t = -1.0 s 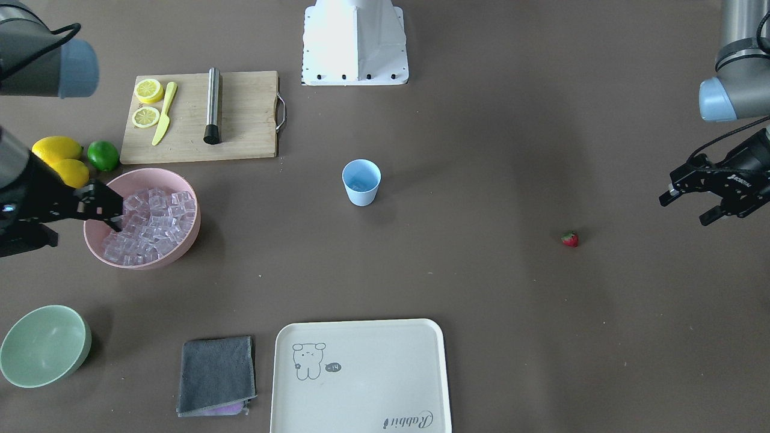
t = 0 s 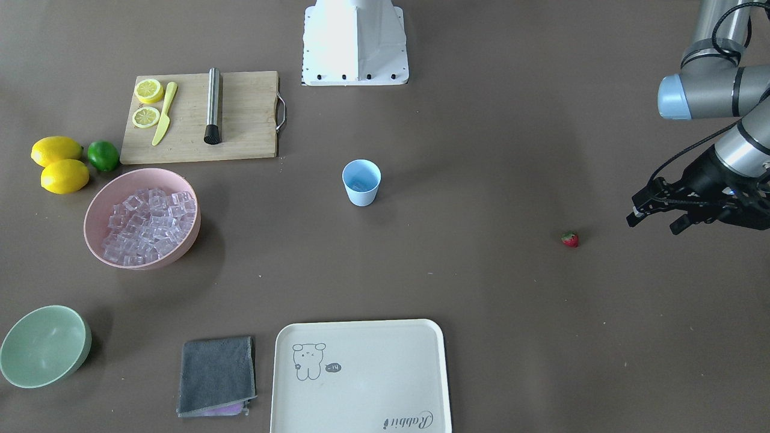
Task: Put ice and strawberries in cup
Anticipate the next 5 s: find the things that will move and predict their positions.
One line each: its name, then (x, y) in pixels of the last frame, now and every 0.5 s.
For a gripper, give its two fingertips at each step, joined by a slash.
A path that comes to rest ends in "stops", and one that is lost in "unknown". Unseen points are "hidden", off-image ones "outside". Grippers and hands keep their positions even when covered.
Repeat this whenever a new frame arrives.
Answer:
red strawberry: (570, 239) (570, 239) (570, 239) (570, 239) (570, 239) (564, 234) (557, 229) (484, 204) (414, 180) (388, 180) (362, 180)
robot's left gripper: (671, 230)/(630, 223) (617, 236)/(576, 233) (605, 244)/(565, 242) (597, 244)/(562, 242) (587, 241)/(555, 238) (584, 240)/(558, 238) (562, 230)/(548, 228) (495, 213)/(481, 211) (417, 179)/(404, 176) (373, 161)/(361, 156) (373, 162)/(353, 155)

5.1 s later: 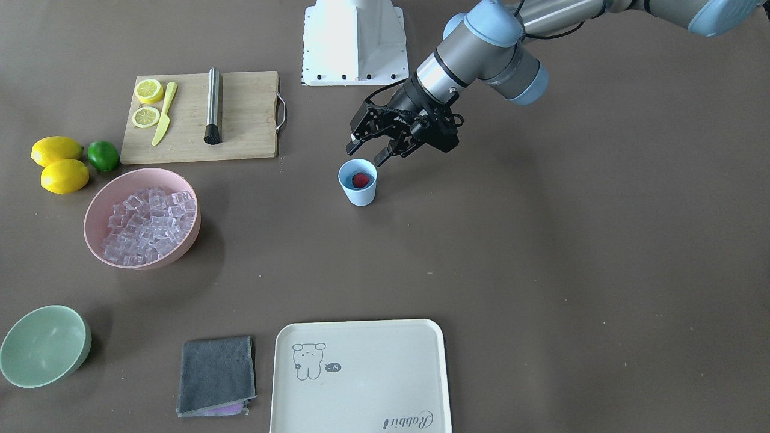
robot's left gripper: (375, 163)/(352, 154) (402, 171)/(366, 159) (522, 205)/(486, 197) (655, 217)/(616, 213) outside/(749, 194) outside outside stops

